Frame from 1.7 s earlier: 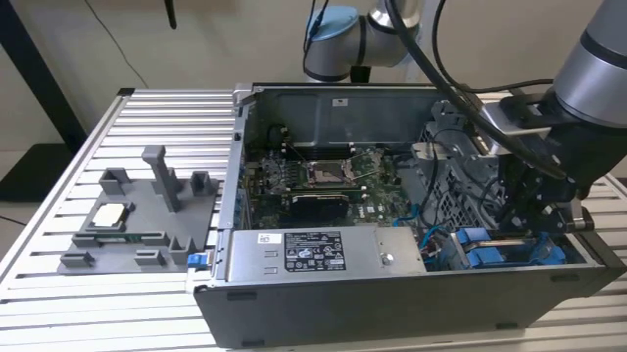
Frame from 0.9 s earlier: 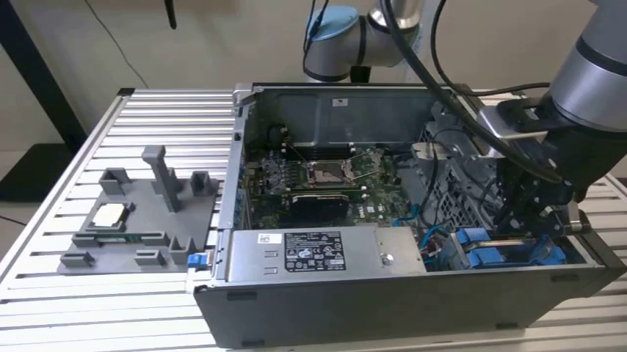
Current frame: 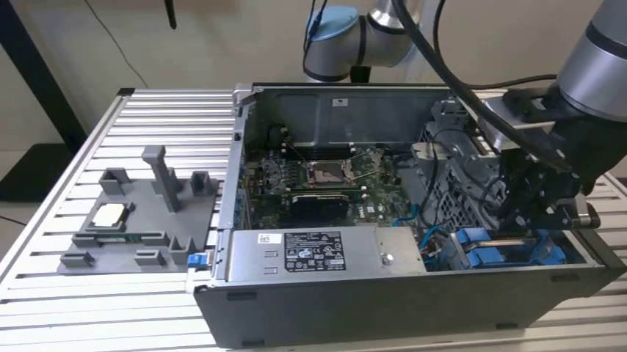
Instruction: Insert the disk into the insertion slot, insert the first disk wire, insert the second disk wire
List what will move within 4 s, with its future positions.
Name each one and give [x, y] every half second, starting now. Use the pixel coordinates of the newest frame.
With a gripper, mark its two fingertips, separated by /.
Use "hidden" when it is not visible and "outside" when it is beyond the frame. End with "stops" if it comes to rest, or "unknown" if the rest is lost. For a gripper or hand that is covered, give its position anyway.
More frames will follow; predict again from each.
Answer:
gripper: [505, 217]/[511, 227] [507, 214]/[513, 224] [510, 213]/[516, 223] [514, 212]/[520, 222] [519, 205]/[525, 215] [525, 196]/[532, 207] [532, 187]/[539, 197] [540, 176]/[547, 186] [548, 165]/[556, 175]

